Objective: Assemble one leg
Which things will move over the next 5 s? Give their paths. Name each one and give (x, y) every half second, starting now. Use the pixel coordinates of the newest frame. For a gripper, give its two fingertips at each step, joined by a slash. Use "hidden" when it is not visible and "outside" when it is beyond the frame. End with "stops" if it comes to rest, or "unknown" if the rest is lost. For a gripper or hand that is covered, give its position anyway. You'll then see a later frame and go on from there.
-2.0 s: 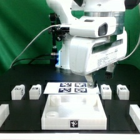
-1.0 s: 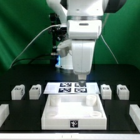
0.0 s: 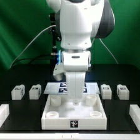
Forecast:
white square tabletop: (74, 112) (73, 114) (74, 115) (75, 115) (89, 118) (107, 120) stops
gripper: (76, 103)/(76, 93) (75, 103)/(76, 96) (75, 100)/(75, 99) (75, 99)/(75, 99) (94, 103)/(94, 102) (104, 106)/(103, 105) (104, 109)/(102, 103) (104, 111)/(101, 101) (104, 112)/(101, 101) (108, 101)/(112, 92) (110, 97)/(124, 90)

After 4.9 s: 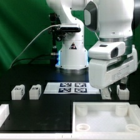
white table leg with tags: (123, 92) (123, 92) (123, 92) (123, 92) (123, 92) (124, 92) (126, 92) (126, 92) (127, 85) (128, 77) (120, 73)
gripper: (110, 97)/(123, 90) (118, 94)/(138, 91) (118, 89)/(139, 87) (119, 86)/(138, 85) (118, 90)/(137, 89) (119, 90)/(136, 90) (124, 90)/(132, 90) (124, 90)/(132, 90) (124, 90)/(132, 89) (123, 74)/(132, 72) (115, 61)/(126, 60)

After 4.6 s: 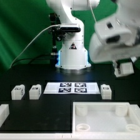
white table leg with tags: (124, 70) (118, 74) (113, 78) (119, 85) (136, 99) (134, 107) (134, 111) (134, 115) stops
gripper: (118, 67)/(128, 65) (115, 62)/(126, 61) (110, 71)/(122, 70) (109, 78)/(121, 77) (127, 93)/(139, 91) (125, 101)/(137, 99) (125, 106)/(136, 104) (126, 110)/(137, 108) (119, 112)/outside (118, 112)/outside (117, 102)/outside

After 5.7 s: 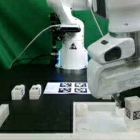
gripper: (125, 106)/outside (122, 111)/outside (129, 109)/outside (126, 109)/outside (127, 107)/(139, 109) (134, 106)/outside (125, 104)/outside (122, 110)/outside (129, 110)/outside (129, 109)/outside (136, 109)/outside

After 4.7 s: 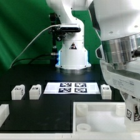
gripper: (131, 109)/outside (137, 108)/outside (125, 107)/outside (121, 110)/outside (127, 111)/outside (126, 111)/outside (127, 110)/outside (122, 110)/outside (119, 110)/outside (127, 111)/outside (127, 110)/(139, 112)

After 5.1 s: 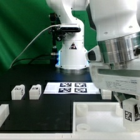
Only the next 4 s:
gripper: (128, 110)/(139, 113) (134, 109)/(137, 114) (125, 108)/outside (122, 110)/outside (128, 112)/outside (129, 111)/outside (135, 110)/(139, 116) (138, 111)/(137, 116) (139, 108)/(136, 120)

